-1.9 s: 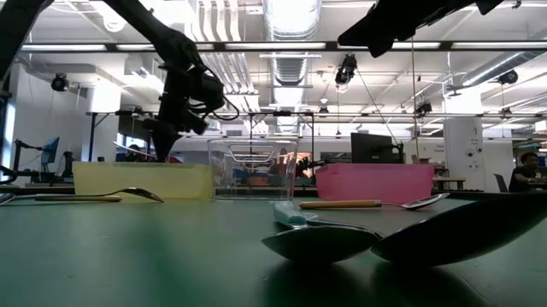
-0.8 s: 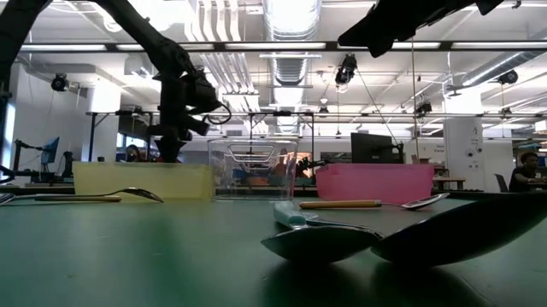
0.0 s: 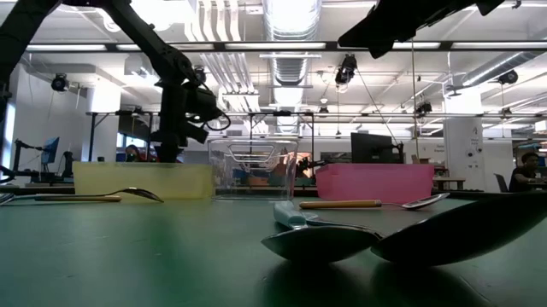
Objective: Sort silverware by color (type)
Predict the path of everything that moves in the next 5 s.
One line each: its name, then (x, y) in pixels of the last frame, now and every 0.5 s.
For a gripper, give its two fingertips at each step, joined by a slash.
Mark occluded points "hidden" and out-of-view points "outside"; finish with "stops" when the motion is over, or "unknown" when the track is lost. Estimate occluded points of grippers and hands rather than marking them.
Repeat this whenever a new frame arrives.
robot's right gripper: (339, 43)/(339, 43) (339, 43)/(339, 43) (339, 43)/(339, 43) (339, 43)/(339, 43) (339, 43)/(339, 43) (339, 43)/(339, 43) (339, 43)/(339, 43) (339, 43)/(339, 43) (332, 58)/(332, 58) (320, 52)/(320, 52) (314, 45)/(314, 45)

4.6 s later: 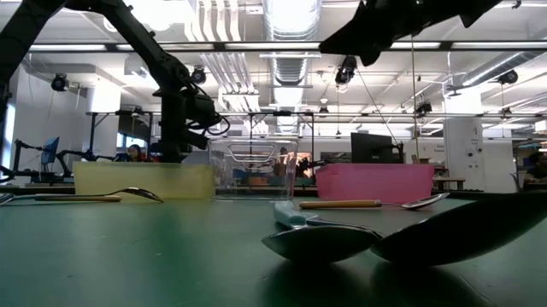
robot's left gripper: (172, 184)/(172, 184) (170, 185)/(170, 185) (169, 187)/(169, 187) (164, 195)/(164, 195) (165, 194)/(164, 195) (168, 187)/(166, 189) (180, 158)/(180, 158) (200, 110)/(201, 110) (196, 81)/(197, 81) stops
robot's right gripper: (318, 49)/(318, 49) (314, 46)/(314, 46) (314, 50)/(314, 50) (314, 50)/(314, 50) (314, 50)/(314, 50) (314, 50)/(314, 50) (314, 49)/(314, 49) (314, 46)/(314, 46) (310, 20)/(310, 20) (290, 65)/(290, 65) (296, 103)/(296, 103)

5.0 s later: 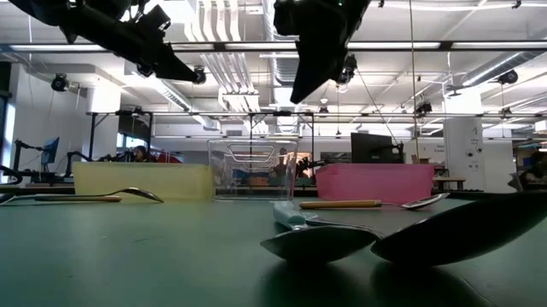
robot's left gripper: (195, 80)/(196, 79) (195, 80)/(196, 79) (196, 78)/(197, 77) (201, 79)/(202, 78) (178, 107)/(177, 103) (125, 132)/(123, 128) (90, 150)/(88, 147) (96, 177)/(95, 176) (103, 186)/(102, 187) (107, 192)/(106, 193) (108, 197)/(107, 199)
robot's right gripper: (296, 103)/(296, 103) (330, 141)/(330, 141) (337, 175)/(337, 175) (326, 177)/(326, 177) (326, 177)/(326, 177) (324, 174)/(324, 174) (324, 172)/(324, 172) stops

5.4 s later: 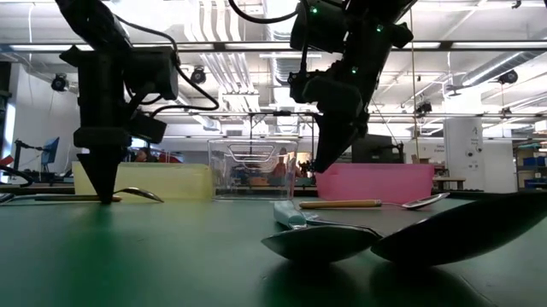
spoon with teal handle: (87, 195) (87, 195) (91, 183) (133, 116) (151, 61) (166, 19) (169, 27) (171, 27) (177, 29) (191, 28) (209, 37)
robot's left gripper: (108, 203)/(107, 205) (108, 203)/(108, 203) (115, 189)/(115, 189) (160, 112)/(160, 112) outside outside outside outside outside outside outside
robot's right gripper: (320, 171)/(320, 171) (320, 171)/(320, 171) (320, 170)/(320, 170) (307, 133)/(307, 133) (245, 70)/(245, 70) (232, 34)/(232, 34) (223, 1)/(225, 10) outside outside outside outside

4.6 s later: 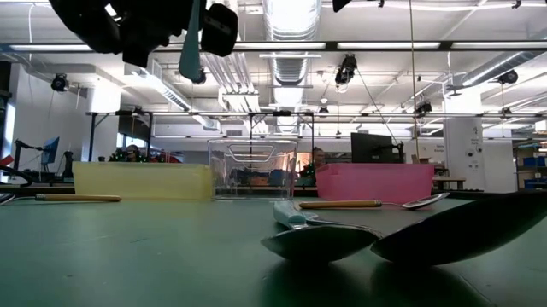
spoon with teal handle: (194, 27) (212, 39) (231, 51) (238, 60) (242, 70) (244, 74) (244, 76) (241, 78) (238, 81) stops
robot's left gripper: outside outside (228, 39)/(214, 24) (215, 51)/(212, 43) (221, 65)/(222, 58) (241, 89)/(246, 86) (247, 85)/(248, 84) (247, 84)/(247, 84) (251, 71)/(254, 69) stops
robot's right gripper: outside outside outside (235, 34)/(235, 34) (257, 32)/(257, 33) (259, 36)/(259, 36) (260, 47)/(261, 47) (259, 51)/(260, 51) (257, 51)/(257, 52) (257, 52)/(258, 52) (254, 55)/(257, 56)

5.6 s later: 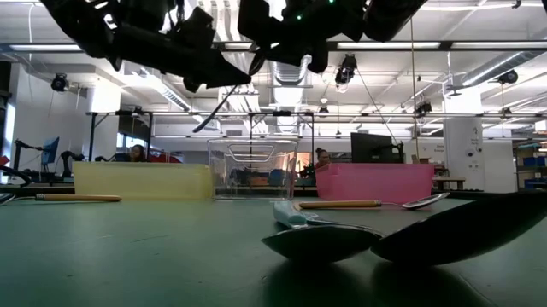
spoon with teal handle: (234, 87) (206, 92) (170, 115) (150, 139) (142, 158) (140, 165) (139, 171) hidden hidden hidden hidden
robot's left gripper: (250, 80)/(250, 80) (221, 89)/(221, 89) (188, 113)/(188, 113) (162, 151)/(162, 151) (159, 168)/(159, 168) (157, 175)/(157, 175) (160, 185)/(160, 185) (163, 186)/(163, 186) (170, 183)/(170, 183) stops
robot's right gripper: (253, 50)/(264, 56) (263, 38)/(274, 43) (286, 37)/(295, 39) (304, 58)/(310, 56) (305, 55)/(308, 55) (307, 60)/(311, 59) stops

